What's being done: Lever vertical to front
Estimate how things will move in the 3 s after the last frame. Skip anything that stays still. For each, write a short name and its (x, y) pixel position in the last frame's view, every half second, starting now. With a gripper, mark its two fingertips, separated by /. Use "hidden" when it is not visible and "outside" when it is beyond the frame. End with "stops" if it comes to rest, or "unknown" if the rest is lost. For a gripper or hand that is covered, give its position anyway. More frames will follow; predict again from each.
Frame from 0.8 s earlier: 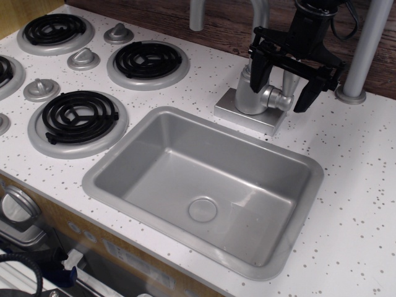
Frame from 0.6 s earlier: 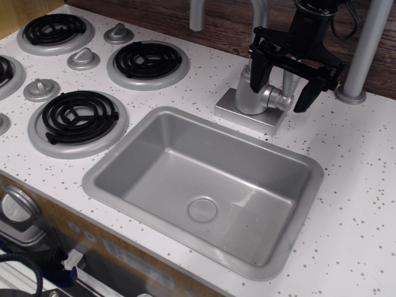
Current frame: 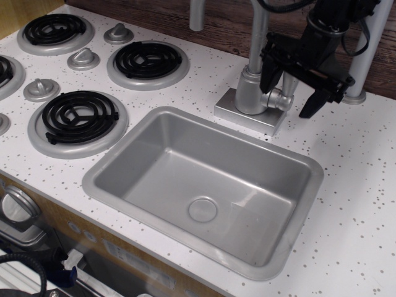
silver faucet lever: (289, 85) (289, 85) (289, 85) (289, 86) (286, 93) (282, 102) (279, 111)
black robot gripper: (264, 92)/(303, 117) (273, 62)/(310, 90) (277, 60)/(312, 87) (279, 67)/(304, 85) (275, 82)/(297, 95) (270, 98)/(292, 109) (264, 114)/(286, 123)

